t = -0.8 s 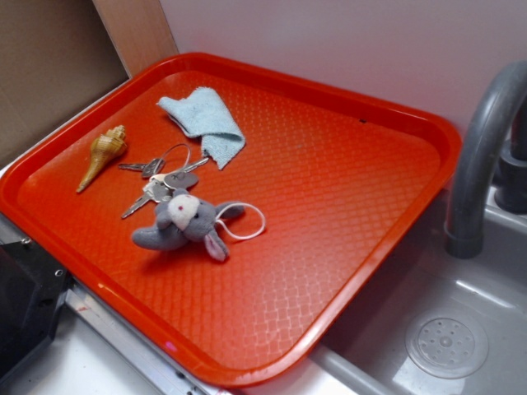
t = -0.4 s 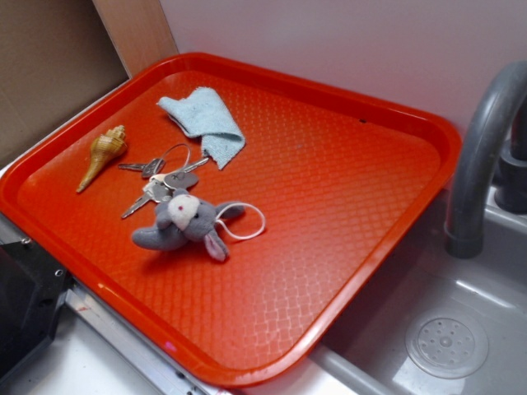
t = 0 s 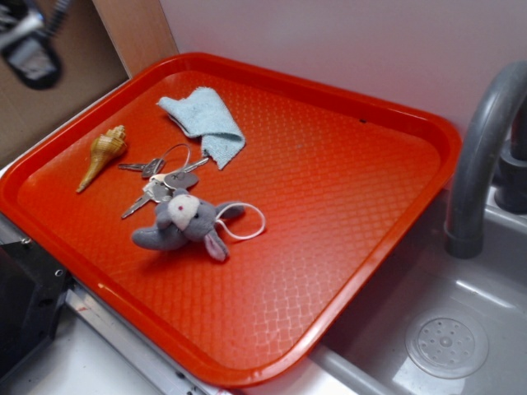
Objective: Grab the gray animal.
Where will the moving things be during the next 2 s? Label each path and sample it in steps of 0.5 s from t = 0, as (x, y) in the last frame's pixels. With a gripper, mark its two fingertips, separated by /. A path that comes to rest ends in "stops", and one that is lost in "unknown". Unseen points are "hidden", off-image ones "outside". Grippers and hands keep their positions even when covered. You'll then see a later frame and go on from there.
gray plush animal: (189, 225) (189, 225) (189, 225) (184, 229) (174, 222)
robot's right gripper: (51, 29)/(66, 60) (175, 73)/(174, 125) (188, 143)/(186, 193) (198, 197)/(195, 244) (190, 217)/(188, 254)

